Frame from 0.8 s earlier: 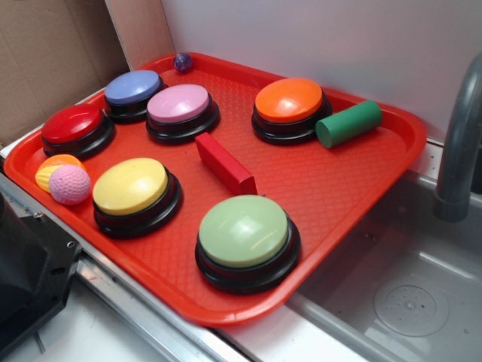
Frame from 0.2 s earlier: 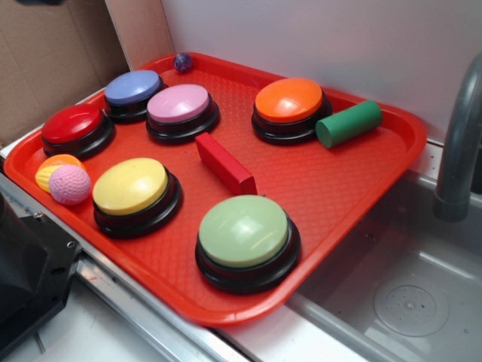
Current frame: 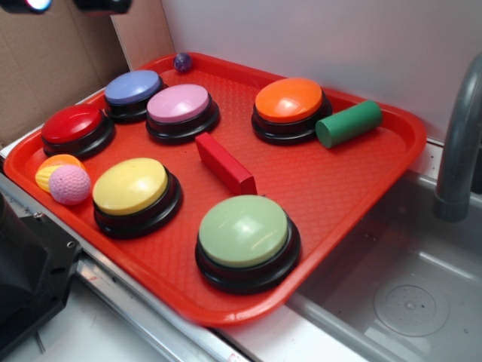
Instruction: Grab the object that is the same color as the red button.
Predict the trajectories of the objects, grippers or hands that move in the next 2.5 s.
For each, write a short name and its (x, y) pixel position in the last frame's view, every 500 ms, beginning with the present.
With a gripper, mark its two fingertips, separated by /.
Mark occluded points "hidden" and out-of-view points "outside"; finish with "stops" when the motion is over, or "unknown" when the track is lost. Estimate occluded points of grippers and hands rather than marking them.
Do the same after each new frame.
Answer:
robot's right gripper: (50, 20)/(109, 20) (144, 74)/(217, 65) (188, 141)/(254, 133) (200, 172)/(261, 164) (211, 179)/(264, 175) (218, 175)/(250, 173)

